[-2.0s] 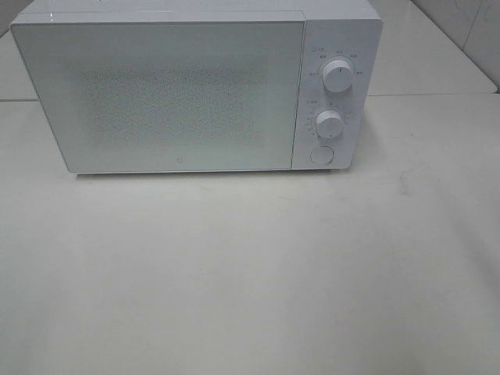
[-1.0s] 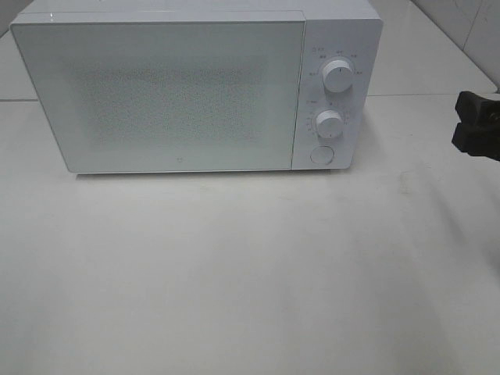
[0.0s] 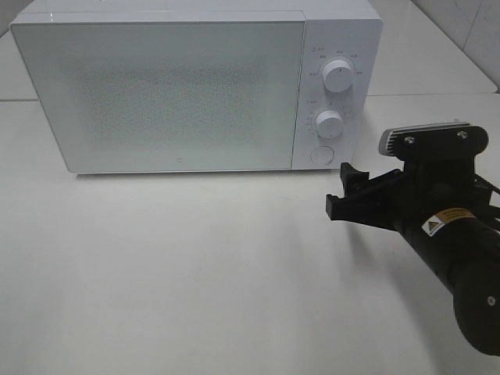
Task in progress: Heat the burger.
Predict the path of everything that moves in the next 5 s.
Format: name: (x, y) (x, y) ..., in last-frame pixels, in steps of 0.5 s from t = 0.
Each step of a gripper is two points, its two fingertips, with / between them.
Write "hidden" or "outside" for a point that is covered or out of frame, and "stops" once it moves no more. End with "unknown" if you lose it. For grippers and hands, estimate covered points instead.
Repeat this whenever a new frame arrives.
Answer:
white microwave door: (168, 97) (168, 97) (168, 97) (168, 97) (168, 97) (168, 97) (168, 97) (168, 97) (168, 97) (166, 104) (144, 137)
right gripper: (341, 171)/(347, 165) (349, 170)/(353, 164) (356, 170)/(360, 163) (359, 180)/(362, 173) (348, 169)/(351, 162) (324, 169)/(326, 162) (321, 163)/(322, 157) (317, 157)/(319, 152) stops

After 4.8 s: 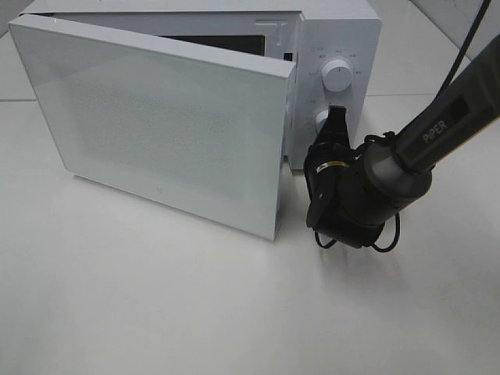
white microwave door: (159, 125) (123, 156) (115, 163) stops
right gripper: (317, 156)/(319, 151) (317, 156)/(319, 151) (319, 161)/(322, 155) (322, 166)/(325, 159) (323, 172)/(327, 165) (308, 202)/(314, 191) (306, 214)/(314, 203) (328, 194)/(337, 186) (315, 186)/(324, 176) (301, 179)/(310, 166) (287, 171)/(297, 156)

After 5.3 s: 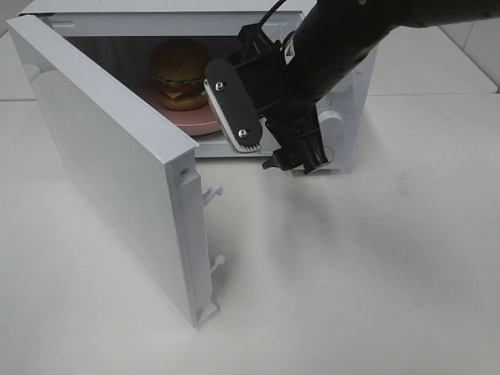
burger: (183, 74) (183, 74) (183, 74) (183, 74) (183, 74) (182, 74) (177, 75) (170, 76) (159, 78) (152, 81) (164, 92)
pink plate: (191, 100) (191, 100) (191, 100) (191, 100) (191, 100) (190, 100) (189, 100) (188, 100) (188, 99) (188, 100) (199, 111)
right gripper: (263, 166)/(270, 142) (238, 165)/(244, 138) (212, 164)/(218, 134) (199, 160)/(205, 130) (191, 156)/(200, 126) (186, 151)/(195, 124) (184, 144)/(192, 124) (184, 139)/(190, 126) (187, 138)/(191, 129) (193, 142)/(195, 134) (208, 155)/(210, 147)

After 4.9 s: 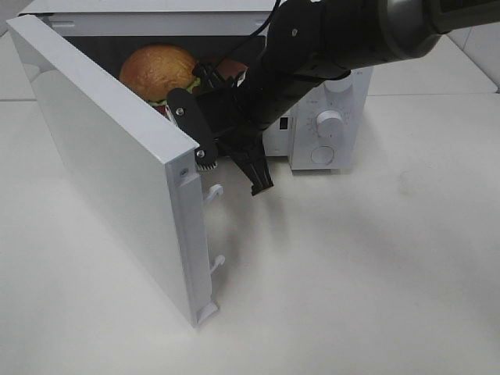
burger: (160, 87) (175, 107) (184, 112) (203, 118) (226, 120) (260, 127) (301, 132) (356, 134) (432, 142) (484, 145) hidden
pink plate: (195, 106) (209, 126) (220, 131) (237, 139) (261, 144) (295, 157) (336, 170) (388, 180) (454, 190) (496, 194) (498, 205)
right gripper: (203, 148)/(205, 141) (220, 173)/(222, 165) (231, 181)/(233, 172) (248, 192)/(248, 183) (272, 209)/(270, 196) (308, 235)/(302, 218) (344, 254)/(338, 236) (385, 264)/(383, 243) (446, 263)/(448, 242) (494, 254)/(495, 234) outside

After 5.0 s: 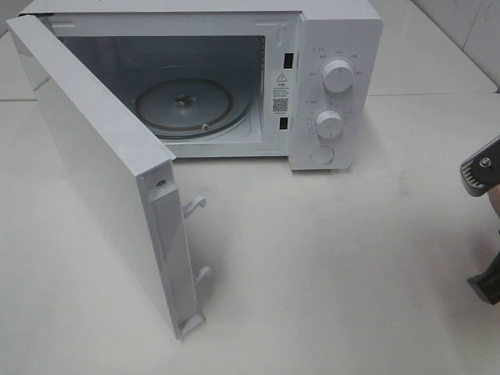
pink plate: (498, 205) (494, 228) (498, 289) hidden (495, 279) stops
right gripper: outside (481, 242)/(477, 226) (477, 273)/(477, 254) (469, 282)/(464, 263) (437, 255)/(438, 241) (391, 217)/(401, 205) (382, 197)/(397, 183) outside outside outside outside

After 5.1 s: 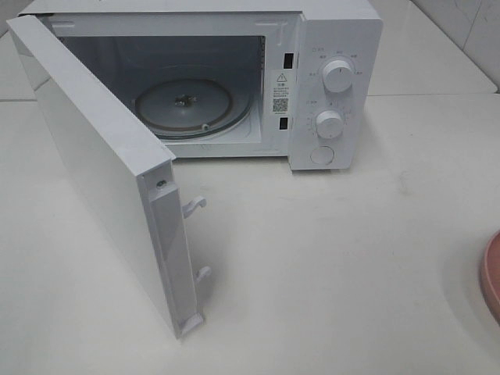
white microwave door: (107, 169) (107, 169) (107, 169) (107, 169) (107, 169) (107, 169) (107, 169) (109, 167) (127, 153) (155, 126) (164, 112)
left gripper: outside outside outside outside outside outside outside (52, 128)/(56, 139) (110, 128)/(115, 138) (170, 101)/(175, 110) (195, 79)/(200, 87)

